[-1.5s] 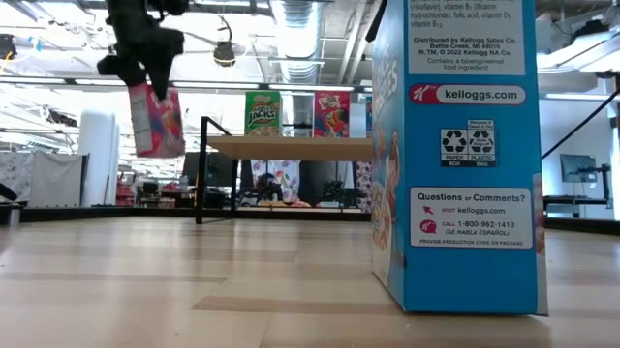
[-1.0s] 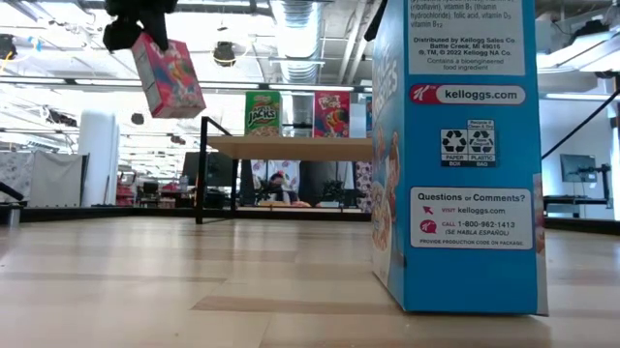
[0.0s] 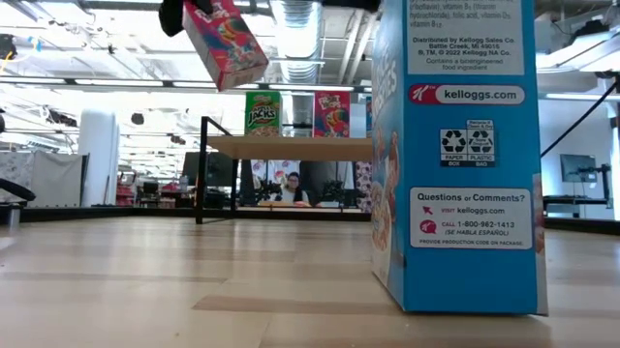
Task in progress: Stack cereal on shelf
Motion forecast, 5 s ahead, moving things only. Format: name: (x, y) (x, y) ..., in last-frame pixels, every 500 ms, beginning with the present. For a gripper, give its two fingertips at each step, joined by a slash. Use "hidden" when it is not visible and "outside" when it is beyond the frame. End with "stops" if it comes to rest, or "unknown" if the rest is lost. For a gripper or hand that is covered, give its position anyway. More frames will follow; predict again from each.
red Froot Loops box: (225, 43) (233, 41) (241, 39) (249, 38) (254, 37) (260, 30) (260, 29) (260, 30) (260, 31) (265, 34) (294, 35)
robot's left gripper: (214, 32)/(213, 12) (228, 42)/(225, 23) (233, 33)/(226, 17) (243, 22)/(234, 8) (246, 20)/(238, 7) (251, 12)/outside (251, 12)/outside (251, 12)/outside (252, 20)/(243, 5) (251, 4)/outside (242, 1)/outside
robot's right gripper: outside/(319, 7) outside/(301, 8) outside outside/(283, 7) outside/(273, 22) (264, 3)/(272, 28) (265, 8)/(272, 29) (266, 10)/(272, 29) (266, 11)/(272, 29) (269, 19)/(275, 36) (303, 18)/(309, 33)

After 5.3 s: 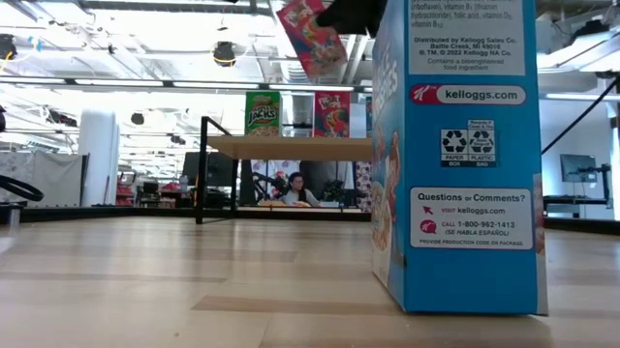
red Froot Loops box: (312, 36) (332, 49) (341, 58) (329, 88) (331, 99) (334, 102) (337, 104) stops
robot's right gripper: (317, 28)/(322, 39) (336, 47)/(339, 60) (348, 52)/(350, 65) (334, 84)/(338, 94) (334, 93)/(340, 101) (336, 98)/(342, 106) (338, 98)/(345, 106) (348, 93)/(355, 102) (354, 98)/(362, 108) (354, 98)/(362, 108) (361, 113)/(371, 121)

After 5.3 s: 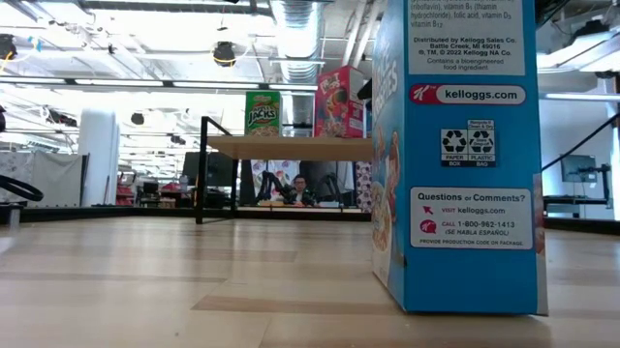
robot's right gripper: (357, 102)/(365, 113) (346, 73)/(354, 89) (341, 88)/(351, 104) (340, 93)/(351, 108) (343, 101)/(356, 114) (344, 100)/(356, 112) (345, 101)/(357, 113) (337, 112)/(350, 121) (349, 121)/(363, 129) (331, 84)/(343, 96) (324, 72)/(335, 85)

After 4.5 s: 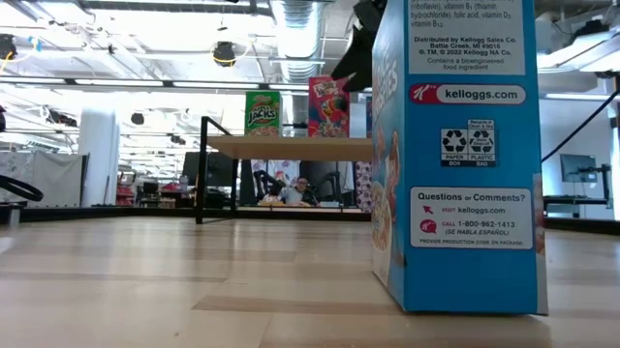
robot's right gripper: (331, 84)/(343, 96) (324, 72)/(335, 85) (312, 89)/(324, 101) (319, 96)/(332, 106) (321, 98)/(334, 107) (316, 93)/(329, 104) (310, 105)/(324, 115) (310, 103)/(325, 113) (311, 102)/(326, 111) (310, 101)/(325, 111) (309, 93)/(323, 104)

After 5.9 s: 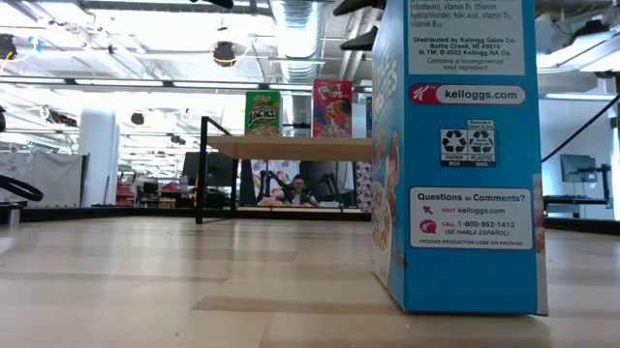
robot's right gripper: (333, 18)/(340, 53) outside/(337, 29) outside/(335, 10) outside outside outside/(394, 28) (392, 55)/(429, 85) (394, 91)/(432, 114) (395, 114)/(433, 132) (389, 119)/(428, 136) (389, 101)/(426, 119)

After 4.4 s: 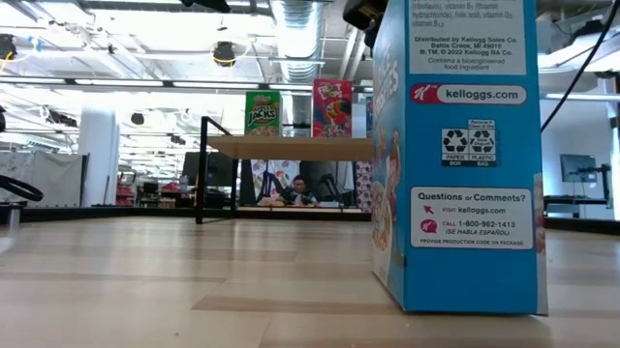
blue Rice Krispies box: hidden hidden hidden hidden hidden (403, 178) (402, 178) (401, 178) (398, 177) (392, 175) (390, 179)
robot's right gripper: (390, 118)/(428, 136) (388, 101)/(425, 118) (386, 122)/(424, 137) (389, 126)/(426, 140) (395, 128)/(426, 139) (403, 130)/(418, 136) (405, 130)/(419, 136) (403, 129)/(417, 136) (403, 130)/(417, 137) (390, 123)/(424, 140) (383, 112)/(428, 135)

